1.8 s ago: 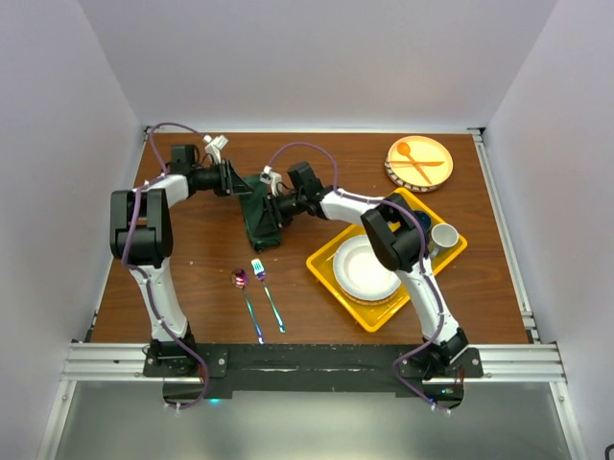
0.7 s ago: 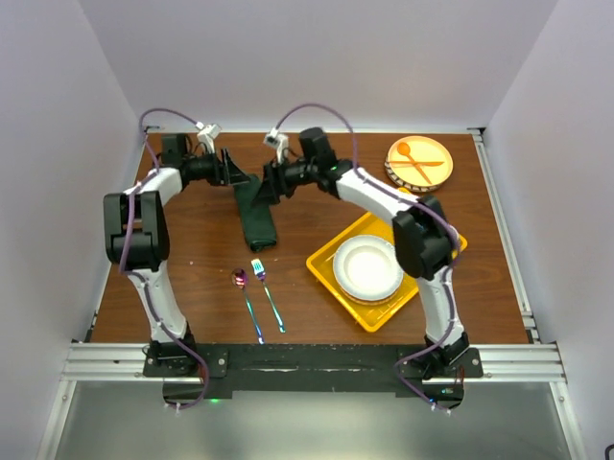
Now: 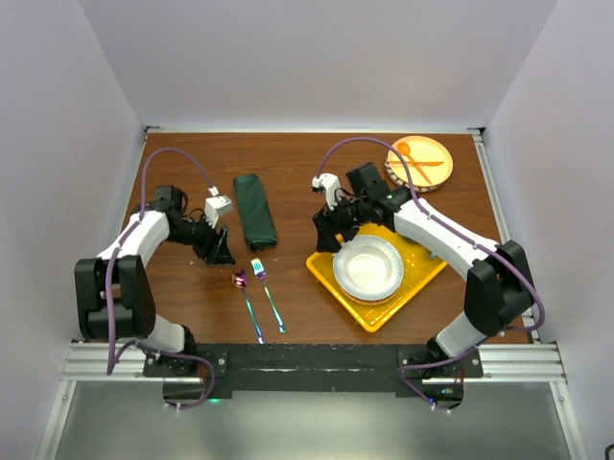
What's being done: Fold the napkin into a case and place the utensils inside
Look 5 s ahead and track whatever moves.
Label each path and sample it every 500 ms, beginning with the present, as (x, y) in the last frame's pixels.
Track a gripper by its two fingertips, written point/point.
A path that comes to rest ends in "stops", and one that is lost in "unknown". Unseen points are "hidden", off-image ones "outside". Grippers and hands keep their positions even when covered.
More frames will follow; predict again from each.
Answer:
iridescent spoon: (248, 304) (247, 293) (246, 282) (246, 256) (262, 238) (265, 224) (265, 208) (266, 203) (267, 201) (256, 182) (246, 169)
robot's left gripper: (226, 250)/(234, 261) (229, 265)/(234, 273) (240, 273)/(240, 274) (235, 221)/(235, 221) (243, 203)/(243, 203) (250, 193)/(254, 198) (254, 183)/(257, 185) (249, 170)/(251, 170) (252, 168)/(253, 168) (237, 143)/(237, 143) (230, 141)/(230, 141)
robot's right gripper: (318, 249)/(330, 233) (313, 242)/(326, 227) (311, 240)/(324, 224) (286, 235)/(298, 221) (257, 253)/(267, 241) (258, 246)/(258, 246) (256, 225)/(256, 225) (255, 225)/(255, 225) (254, 225)/(254, 225) (265, 197)/(270, 195) (279, 221)/(280, 221)

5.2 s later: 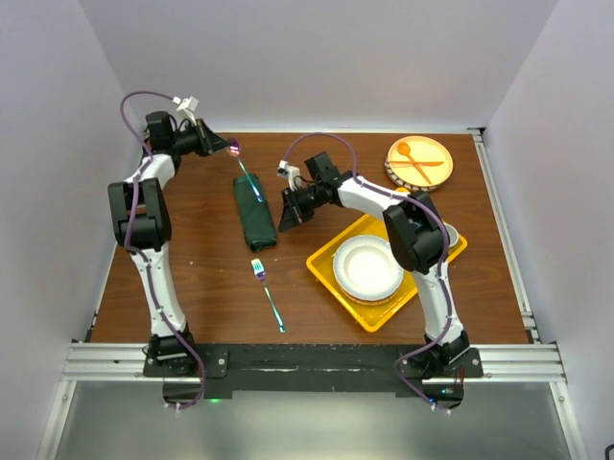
iridescent spoon: (246, 170) (245, 174) (249, 178) (252, 186) (255, 198) (258, 210) (258, 210) (258, 208) (258, 209) (259, 212) (259, 215)
robot's left gripper: (231, 143)/(231, 143) (232, 148)/(232, 148) (240, 153)/(240, 153) (245, 163)/(245, 163) (253, 175)/(253, 175) (253, 182)/(253, 182) (251, 181)/(251, 181) (248, 178)/(248, 178) (249, 178)/(249, 178) (250, 178)/(250, 178) (252, 187)/(252, 187)
robot's right gripper: (279, 230)/(279, 230) (277, 237)/(277, 237) (278, 241)/(278, 241) (277, 241)/(277, 241) (277, 241)/(277, 241) (277, 241)/(277, 241) (274, 239)/(274, 239) (263, 254)/(263, 254) (268, 263)/(268, 262) stops

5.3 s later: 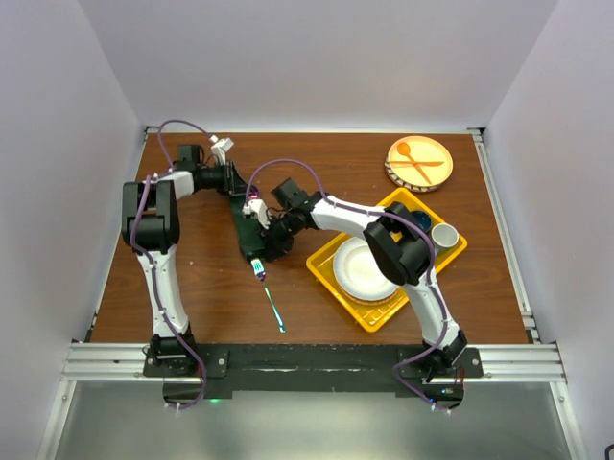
iridescent fork: (268, 293) (268, 293) (268, 293) (268, 293) (268, 293) (264, 285) (242, 230) (224, 189) (225, 186) (230, 189) (239, 199)
robot's left gripper: (252, 190)/(253, 190) (226, 155)/(241, 160) (208, 174)/(225, 183) (234, 241)/(240, 245) (245, 263)/(250, 263) (255, 261)/(259, 261) (257, 252)/(257, 252) (207, 146)/(207, 146) (211, 155)/(211, 155) (216, 159)/(216, 159) (228, 171)/(228, 171)
robot's right gripper: (267, 259)/(267, 258) (267, 255)/(269, 251) (283, 273)/(288, 262) (294, 275)/(300, 265) (298, 269)/(305, 259) (302, 266)/(309, 256) (306, 263)/(313, 253) (293, 250)/(299, 240) (271, 256)/(276, 246) (266, 261)/(269, 251) (264, 259)/(267, 249)

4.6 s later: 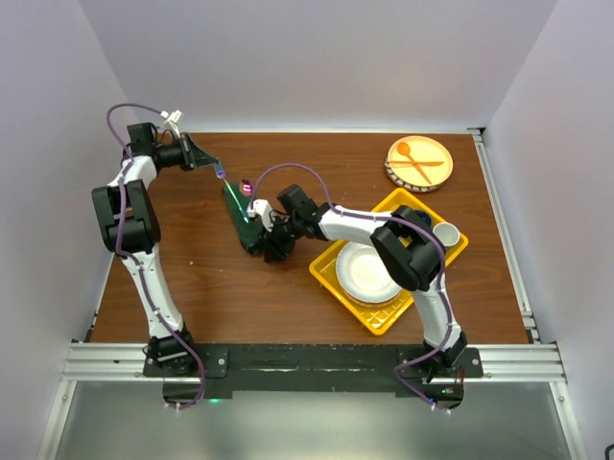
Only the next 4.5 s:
iridescent fork: (231, 190) (241, 201) (245, 207) stops
robot's left gripper: (218, 160)/(218, 160) (229, 172)/(229, 172) (233, 179)/(233, 179) (231, 186)/(234, 185) (224, 172)/(238, 177) (220, 166)/(220, 166) (224, 171)/(224, 171) (230, 179)/(230, 179) (231, 182)/(231, 182) (221, 144)/(226, 147)

